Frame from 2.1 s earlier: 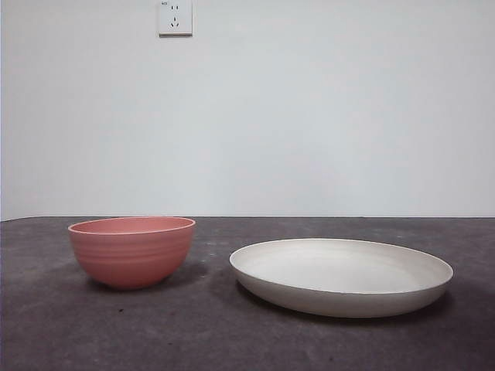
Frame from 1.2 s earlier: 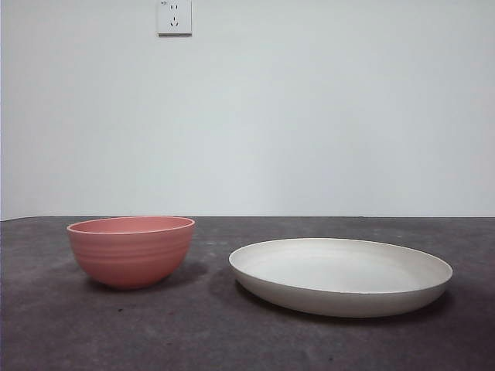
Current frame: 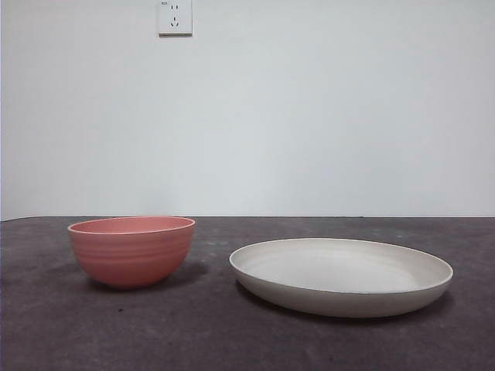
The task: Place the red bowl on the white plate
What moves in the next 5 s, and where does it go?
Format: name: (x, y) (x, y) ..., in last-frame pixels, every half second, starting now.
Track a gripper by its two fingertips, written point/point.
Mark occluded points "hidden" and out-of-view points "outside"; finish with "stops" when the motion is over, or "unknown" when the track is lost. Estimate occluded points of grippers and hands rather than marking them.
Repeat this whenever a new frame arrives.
red bowl: (131, 252) (131, 252) (131, 252) (131, 252) (131, 252) (131, 252) (133, 252) (136, 248) (149, 223) (246, 201) (318, 230)
left gripper: outside (14, 60)/(21, 55) (17, 59)/(33, 45) (5, 73)/(65, 17) (18, 123)/(92, 80) (48, 191)/(121, 167) (68, 239)/(126, 225) (82, 226)/(96, 227) (97, 200)/(109, 200) (193, 181)/(203, 180) (261, 209)/(271, 208)

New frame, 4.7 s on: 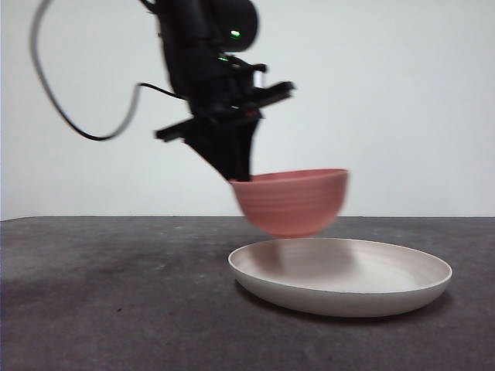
red bowl: (289, 202) (336, 246) (330, 250) stops
left gripper: (235, 184)/(245, 183) (276, 224)/(287, 223) (250, 224)/(309, 218) (222, 84)/(285, 54) outside outside outside outside outside outside outside
right gripper: outside outside outside outside outside outside outside outside (422, 131)/(488, 189) (416, 181)/(466, 223) (400, 234)/(437, 255)

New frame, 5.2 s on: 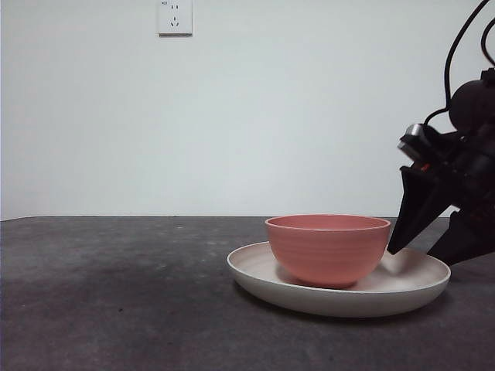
red bowl: (327, 250) (327, 251) (300, 224) (234, 219) (216, 251) stops
white plate: (339, 277) (338, 278) (312, 250) (238, 246) (220, 279) stops
right gripper: (391, 252)/(425, 264) (408, 275)/(420, 277) (384, 239)/(398, 240) (318, 239)/(331, 240) (302, 243)/(324, 252) (297, 173)/(344, 202) (356, 26)/(428, 81) outside outside outside outside

